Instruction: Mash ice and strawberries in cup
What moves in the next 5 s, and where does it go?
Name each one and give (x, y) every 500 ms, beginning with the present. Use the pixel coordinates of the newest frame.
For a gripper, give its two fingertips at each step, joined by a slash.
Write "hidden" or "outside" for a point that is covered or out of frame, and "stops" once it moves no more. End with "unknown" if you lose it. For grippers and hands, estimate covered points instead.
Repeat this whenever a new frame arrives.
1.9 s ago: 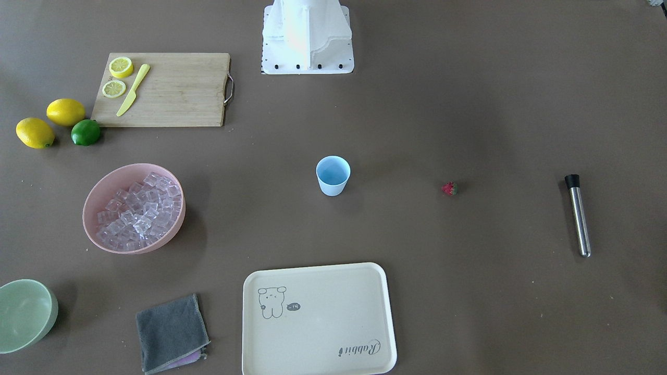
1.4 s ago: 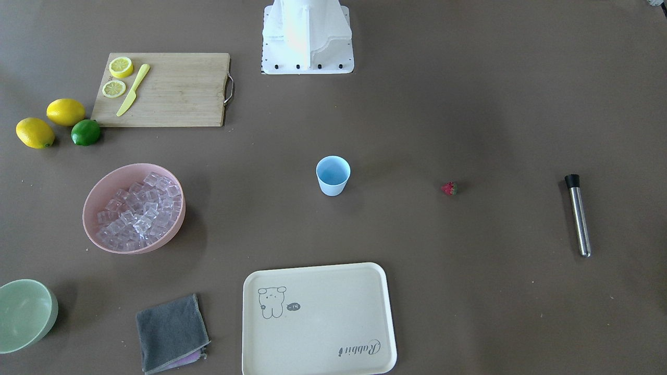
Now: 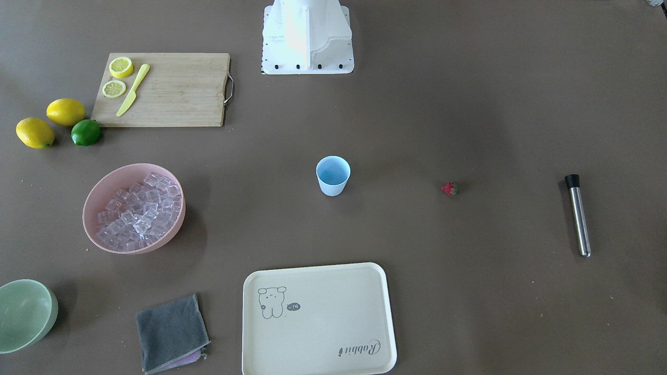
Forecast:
robot's right gripper: outside (85, 193)/(36, 209) (164, 209)/(122, 224) (168, 223)/(130, 238) (163, 222)/(130, 234) (157, 218)/(125, 229) (154, 217)/(126, 227) (149, 218)/(133, 224) (146, 219)/(134, 223) stops

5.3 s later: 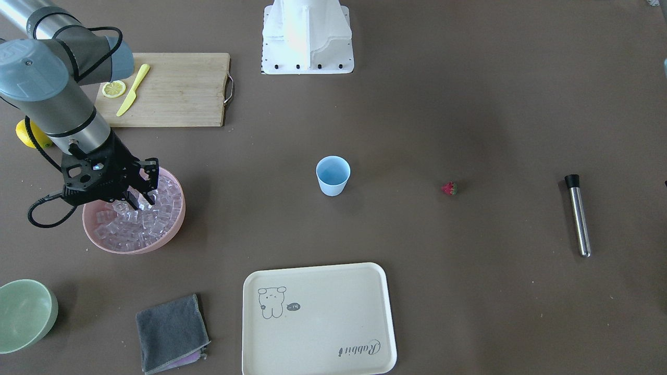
clear ice cube: (143, 202) (207, 189) (272, 175) (335, 163) (335, 173) (335, 179) stops
robot's right gripper: (154, 204)/(141, 208) (248, 176)/(234, 178) (334, 171)/(321, 171) (344, 168)/(331, 169) (349, 170)/(327, 172) (328, 163)/(285, 171) (245, 154)/(201, 170) (184, 176)/(139, 191) (174, 202)/(134, 224) (164, 200)/(128, 221) (160, 198)/(125, 218)

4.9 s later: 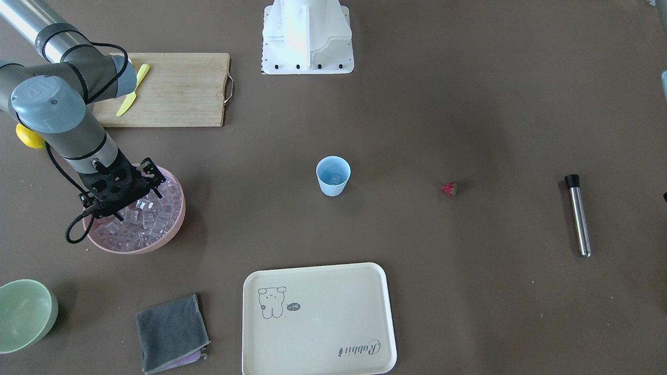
clear ice cube: hidden hidden hidden hidden hidden (127, 195) (127, 193) (128, 192) (129, 190) (135, 178) (211, 171)
robot's right gripper: (160, 198)/(124, 219) (157, 201)/(127, 218) (155, 204)/(133, 217) (152, 206)/(137, 214) (149, 205)/(131, 214) (134, 202)/(114, 212) (138, 193)/(118, 203) (139, 190)/(119, 200) (135, 190)/(123, 196) (146, 177)/(134, 182) (240, 171)/(227, 175)

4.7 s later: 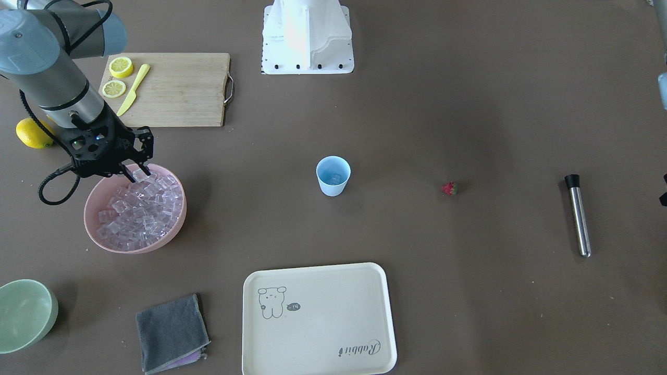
clear ice cube: (138, 173) (277, 170) (303, 170) (320, 170) (332, 171) (332, 176) stops
robot's left gripper: outside/(662, 202) outside/(657, 205) outside/(654, 206) outside/(653, 207) outside/(653, 208) outside/(652, 208) outside/(652, 208) outside/(650, 209) outside/(647, 210) stops
robot's right gripper: (178, 170)/(165, 175) (288, 173)/(276, 176) (343, 180)/(332, 183) (349, 179)/(338, 181) (337, 175)/(326, 177) (338, 173)/(322, 177) (335, 172)/(292, 181) (231, 181)/(186, 196) (177, 186)/(137, 204) (161, 187)/(124, 205) (164, 195)/(130, 213)

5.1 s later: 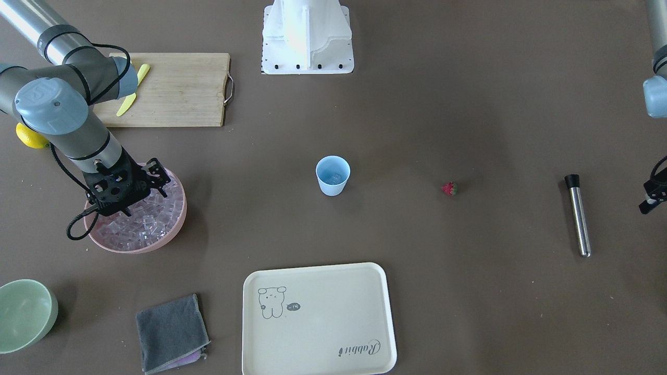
clear ice cube: (149, 222) (152, 220) (154, 219) (156, 219) (157, 219) (157, 219) (156, 219) (157, 217) (157, 214) (227, 192) (305, 167)
pink bowl of ice: (134, 208) (138, 207) (142, 205) (144, 206) stops
robot's left gripper: outside/(643, 210) outside/(640, 211) outside/(640, 210) outside/(640, 210) outside/(640, 211) outside/(638, 212) outside/(637, 213) outside/(634, 213) outside/(633, 214) outside/(633, 215) outside/(627, 218)
robot's right gripper: (165, 197)/(132, 214) (165, 200)/(138, 214) (150, 212)/(146, 214) (156, 215)/(147, 220) (174, 210)/(143, 224) (172, 211)/(142, 223) (167, 214)/(148, 222) (164, 216)/(154, 221) (163, 211)/(153, 215) (218, 188)/(208, 192) (316, 164)/(307, 166)

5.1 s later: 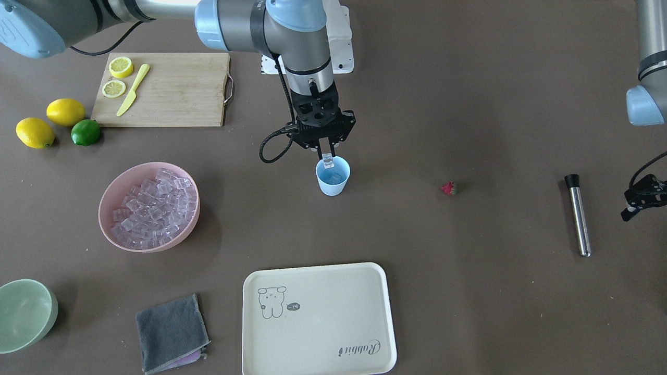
clear ice cube: (327, 160) (332, 158) (334, 159) (331, 162) (330, 166) (330, 171) stops
robot's left gripper: outside/(625, 218) (665, 229)/(622, 218) (652, 229)/(610, 217) (646, 229)/(605, 217) (643, 231)/(602, 219) (579, 219)/(539, 206) (496, 199)/(460, 187) (468, 190)/(434, 181) (468, 189)/(435, 182) (461, 190)/(442, 187) (452, 191)/(440, 188)
robot's right gripper: (333, 157)/(323, 159) (343, 151)/(334, 152) (338, 157)/(329, 158) (335, 161)/(326, 162) (344, 163)/(314, 167) (293, 176)/(250, 183) (159, 187)/(110, 199) (105, 198)/(53, 212) (108, 201)/(55, 217) (102, 201)/(51, 218) (100, 200)/(49, 217)

